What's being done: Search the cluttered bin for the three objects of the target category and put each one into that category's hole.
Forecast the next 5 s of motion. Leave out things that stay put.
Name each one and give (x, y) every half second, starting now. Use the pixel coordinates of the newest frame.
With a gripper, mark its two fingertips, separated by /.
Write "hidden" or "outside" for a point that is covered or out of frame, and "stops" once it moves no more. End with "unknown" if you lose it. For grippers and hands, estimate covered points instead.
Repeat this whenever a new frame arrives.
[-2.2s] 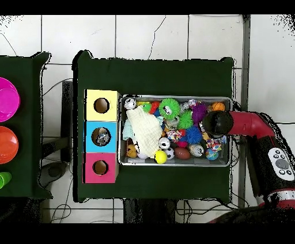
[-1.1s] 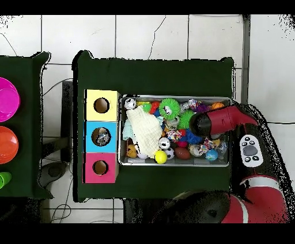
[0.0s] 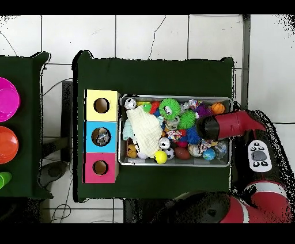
multicolored crumpled paper ball: (206, 145) (205, 145) (203, 145) (201, 146) (200, 146) (200, 146) (200, 146) (200, 146) (200, 146) (201, 145) (203, 139)
gripper: (218, 126)/(225, 121) (219, 133)/(227, 128) (220, 139)/(227, 134) (219, 145)/(227, 140) (217, 148)/(225, 144) (218, 148)/(225, 144) (217, 147)/(224, 142) (218, 143)/(225, 138) (218, 141)/(225, 136) stops

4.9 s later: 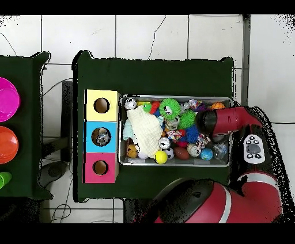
multicolored crumpled paper ball: (203, 140) (204, 135) (206, 133) (207, 133) (207, 134) (206, 141) stops
gripper: (218, 140)/(225, 136) (217, 139)/(225, 136) (217, 139)/(225, 136) (217, 139)/(225, 136) (217, 138)/(225, 136) (225, 137)/(225, 137) (225, 137)/(225, 137) (225, 138)/(225, 138) (225, 147)/(225, 147) (226, 152)/(226, 152) (229, 136)/(229, 136)

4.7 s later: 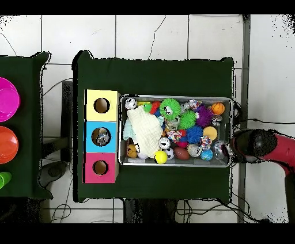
multicolored crumpled paper ball: (206, 143) (206, 143) (205, 145) (205, 145) (205, 145) (205, 145) (205, 145) (205, 145) hidden (212, 152) (211, 151)
gripper: (229, 149)/(229, 149) (220, 125)/(220, 125) (207, 123)/(207, 123) (208, 125)/(214, 120) (208, 125)/(214, 119) (210, 125)/(217, 120) (210, 127)/(218, 123) (210, 135)/(218, 130) (199, 144)/(206, 138) (207, 145)/(213, 139) (219, 145)/(225, 139)

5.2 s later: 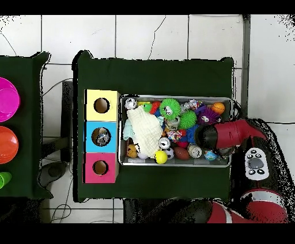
gripper: (223, 147)/(230, 141) (226, 150)/(232, 144) (227, 150)/(233, 144) (228, 149)/(234, 144) (228, 149)/(233, 145) (228, 149)/(233, 145) (228, 149)/(233, 145) (230, 148)/(232, 146) (226, 144)/(227, 143) (216, 126)/(217, 125) (206, 120)/(207, 119)

